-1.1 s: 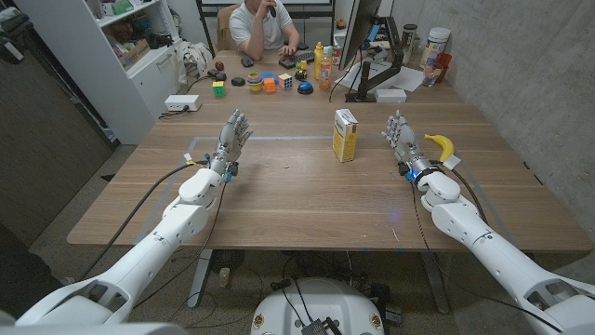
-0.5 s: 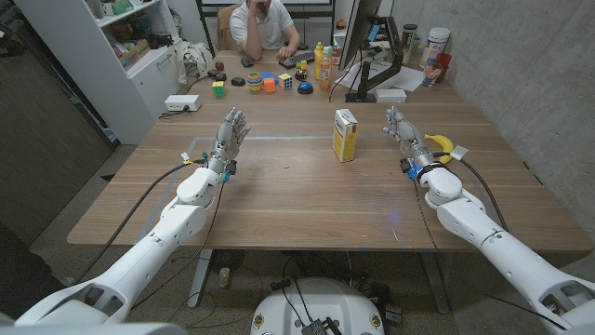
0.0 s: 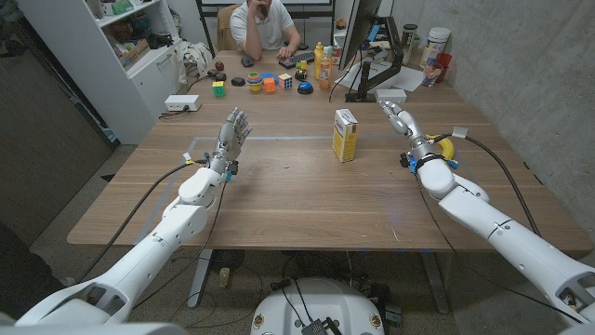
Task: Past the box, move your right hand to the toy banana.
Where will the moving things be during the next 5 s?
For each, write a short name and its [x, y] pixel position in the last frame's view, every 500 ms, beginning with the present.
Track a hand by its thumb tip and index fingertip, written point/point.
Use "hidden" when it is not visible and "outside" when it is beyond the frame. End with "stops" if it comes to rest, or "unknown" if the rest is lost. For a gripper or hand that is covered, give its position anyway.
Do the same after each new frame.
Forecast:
left robot hand: [232, 114]/[237, 108] [233, 114]/[239, 108] [236, 113]/[242, 107] [239, 113]/[245, 107] [242, 114]/[247, 108] [244, 115]/[249, 109] stops
right robot hand: [381, 104]/[386, 101] [371, 103]/[382, 95] [377, 103]/[390, 90] [390, 103]/[407, 87] [409, 105]/[434, 92] [426, 112]/[453, 103] [430, 121]/[457, 113] [425, 130]/[450, 121] [423, 135]/[446, 125] stops
gloved human hand: [14, 43]/[16, 52] [19, 13]/[29, 6] [42, 5]/[51, 6] [64, 3]/[74, 7] [83, 13]/[95, 15] [99, 28]/[111, 32] [105, 37]/[118, 41] [106, 41]/[118, 46] [109, 46]/[122, 50] stops

